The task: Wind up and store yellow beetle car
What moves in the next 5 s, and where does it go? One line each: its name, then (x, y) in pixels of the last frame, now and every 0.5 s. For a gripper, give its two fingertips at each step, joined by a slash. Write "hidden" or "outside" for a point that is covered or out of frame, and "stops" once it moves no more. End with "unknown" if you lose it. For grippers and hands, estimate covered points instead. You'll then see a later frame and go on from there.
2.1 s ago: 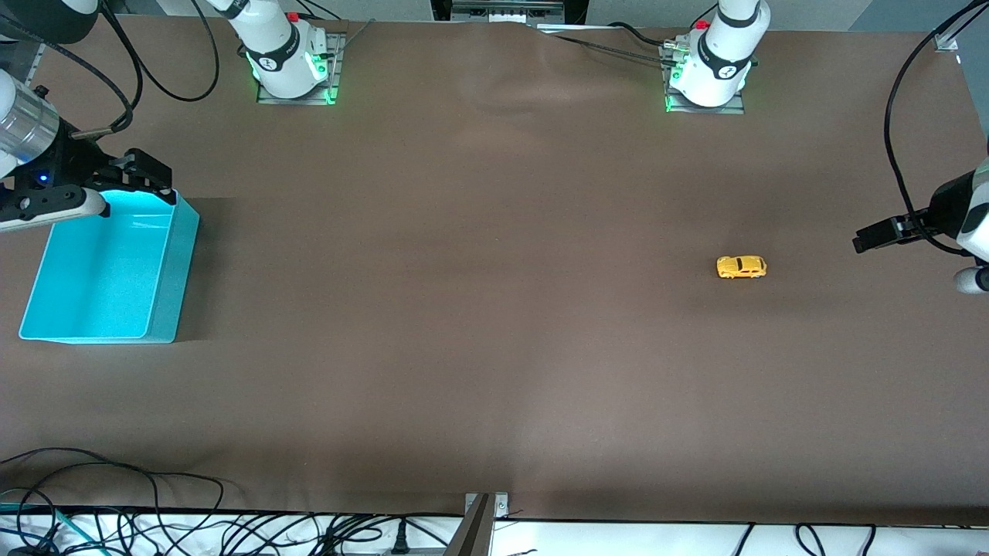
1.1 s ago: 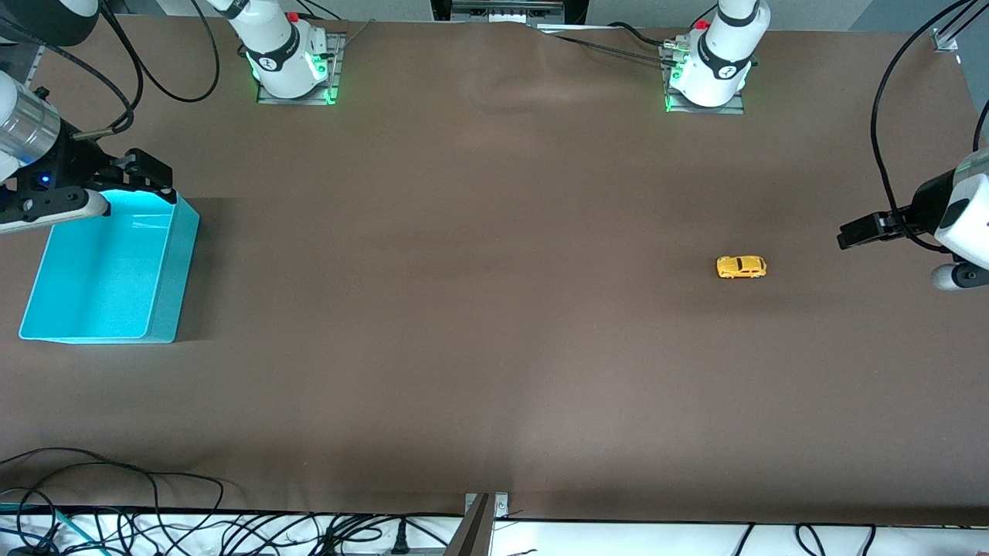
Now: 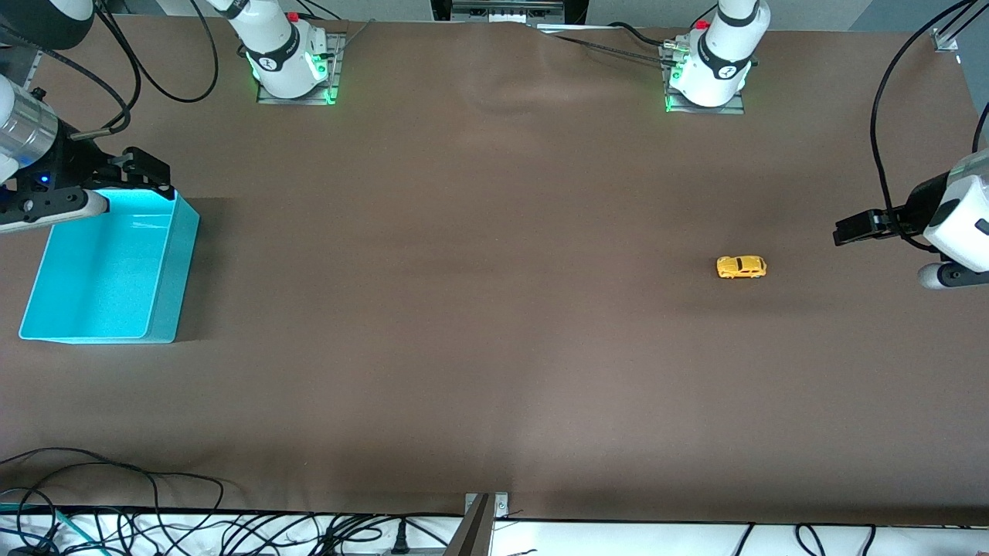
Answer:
robot's left gripper: (838, 238)/(898, 231) (838, 235)/(898, 229) (839, 234)/(897, 229) (838, 233)/(893, 229) (840, 233)/(895, 229) (845, 234)/(899, 228) (847, 247)/(887, 212) (833, 276)/(842, 225) (789, 285)/(790, 239) (763, 286)/(759, 245) (760, 286)/(750, 247)

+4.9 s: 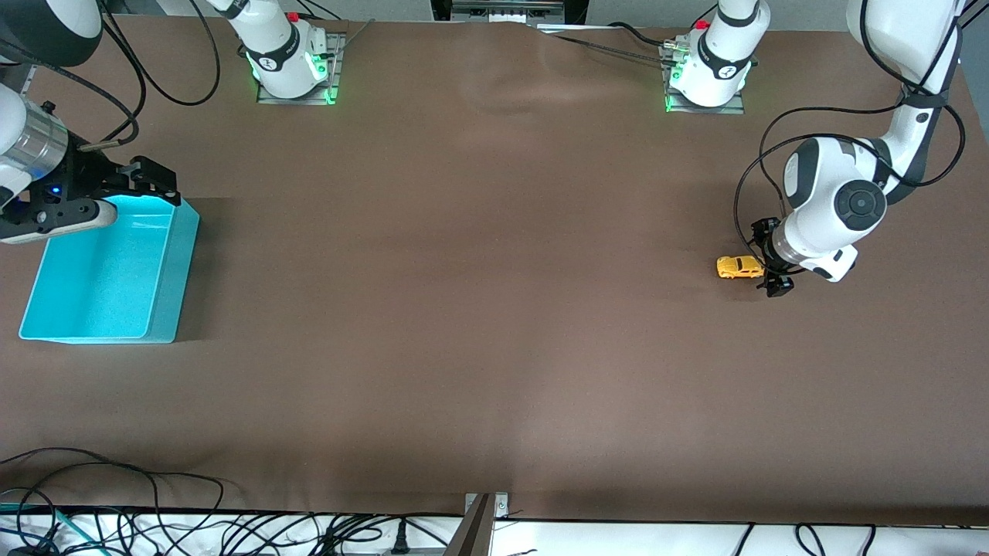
yellow beetle toy car: (742, 267) (742, 267) (742, 267) (742, 267) (742, 268) (720, 276) (693, 278) (691, 278) (711, 278) (741, 280) (762, 283)
robot's left gripper: (760, 286)/(751, 247) (746, 283)/(741, 244) (743, 282)/(739, 245) (740, 281)/(736, 248) (739, 276)/(736, 258) (720, 287)/(718, 269) (689, 286)/(687, 268) (687, 286)/(685, 268) (709, 287)/(706, 269) (741, 290)/(740, 272) (760, 291)/(757, 273)

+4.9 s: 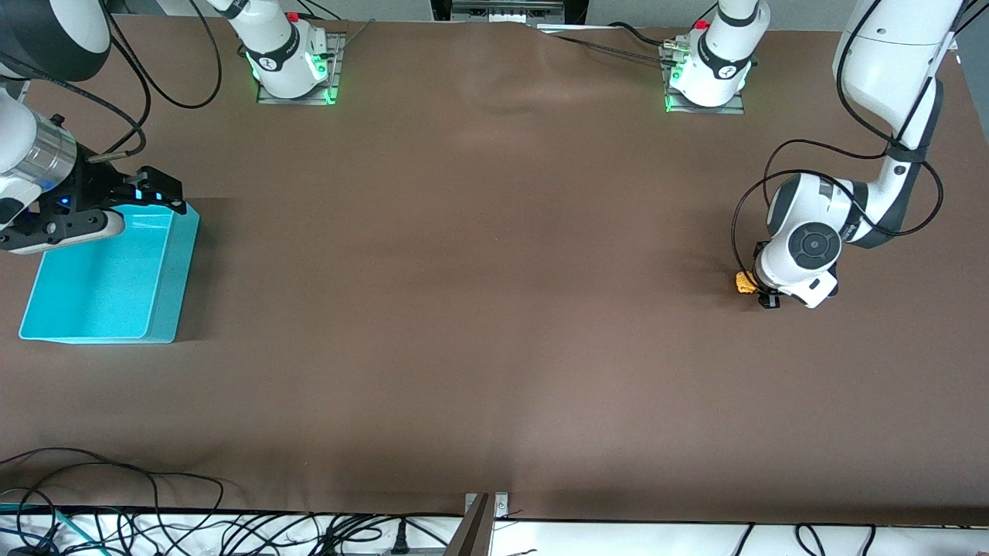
yellow beetle toy car: (760, 283) (766, 284) (766, 284) (762, 284) (706, 285) (555, 292) (418, 303) (280, 314) (212, 320) stops
robot's left gripper: (757, 291)/(755, 273) (765, 292)/(763, 274) (765, 292)/(763, 274) (764, 297)/(761, 273) (762, 302)/(758, 273) (768, 310)/(765, 280) (784, 312)/(787, 278) (788, 299)/(806, 265) (800, 290)/(835, 255) (823, 256)/(873, 231) (830, 240)/(889, 226)
robot's right gripper: (123, 221)/(180, 209) (127, 220)/(183, 208) (116, 219)/(172, 208) (116, 219)/(172, 208) (110, 218)/(166, 208) (110, 218)/(165, 208) (107, 218)/(163, 207) (96, 220)/(152, 206) (113, 226)/(167, 212) (124, 246)/(175, 223) (137, 295)/(169, 253)

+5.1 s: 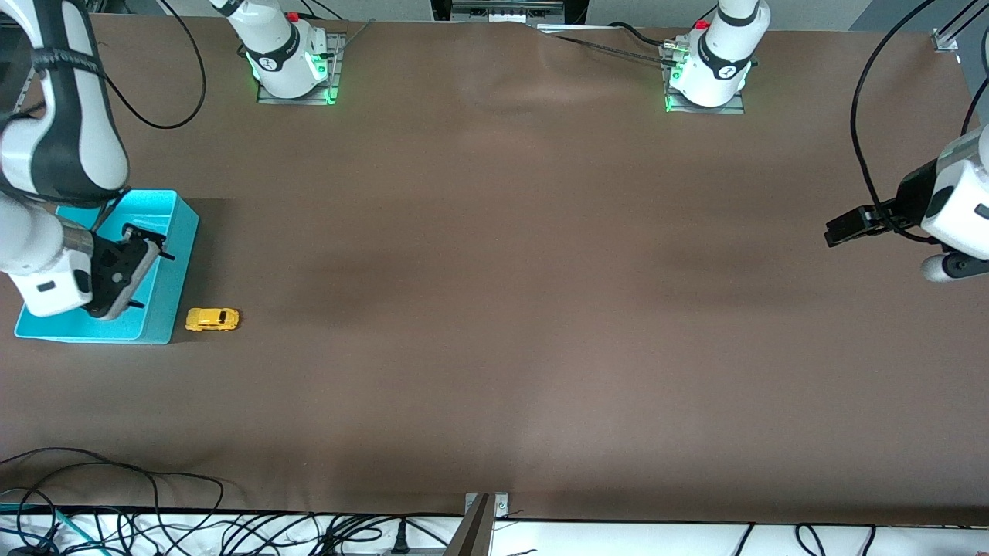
yellow beetle toy car: (212, 320) (212, 320) (212, 320) (212, 320) (213, 321) (195, 280) (127, 247) (99, 237) (103, 226) (112, 231) (115, 232)
robot's left gripper: (830, 239)/(890, 226) (846, 234)/(909, 224) (832, 226)/(894, 222) (832, 224)/(893, 220) (832, 224)/(893, 220) (835, 220)/(897, 216) (843, 204)/(906, 200) stops
robot's right gripper: (140, 301)/(168, 258) (188, 327)/(198, 285) (199, 340)/(204, 300) (207, 340)/(209, 306) (212, 331)/(212, 313) (192, 293)/(189, 272) (125, 259)/(114, 240) (101, 246)/(85, 232) (111, 234)/(97, 221) stops

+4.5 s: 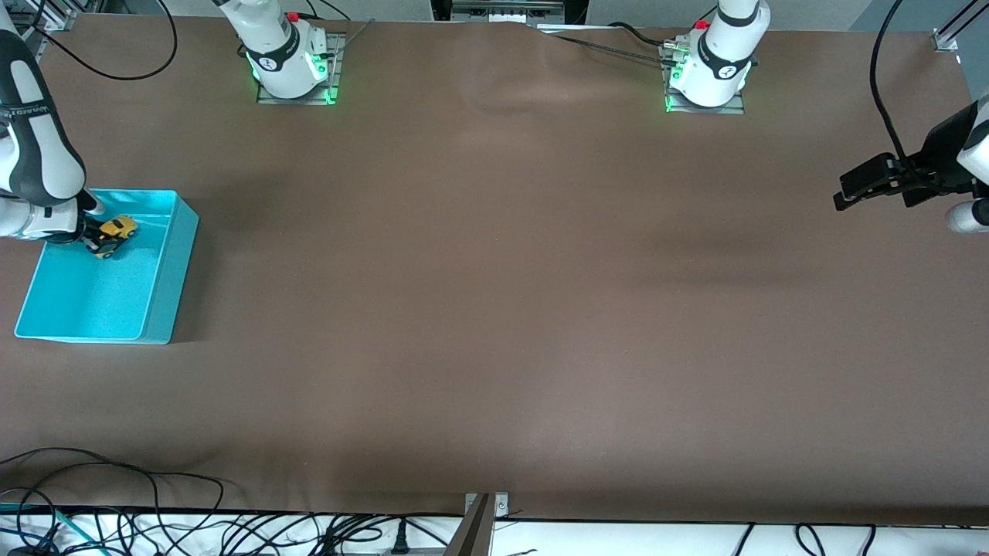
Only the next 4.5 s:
robot's right gripper: (118, 240)/(105, 227) (118, 237)/(103, 221) (110, 248)/(82, 220) (100, 263)/(77, 227) (127, 271)/(129, 224) (125, 279)/(131, 229) (122, 287)/(137, 236) (120, 254)/(169, 215) (110, 217)/(172, 204) (90, 205)/(153, 197)

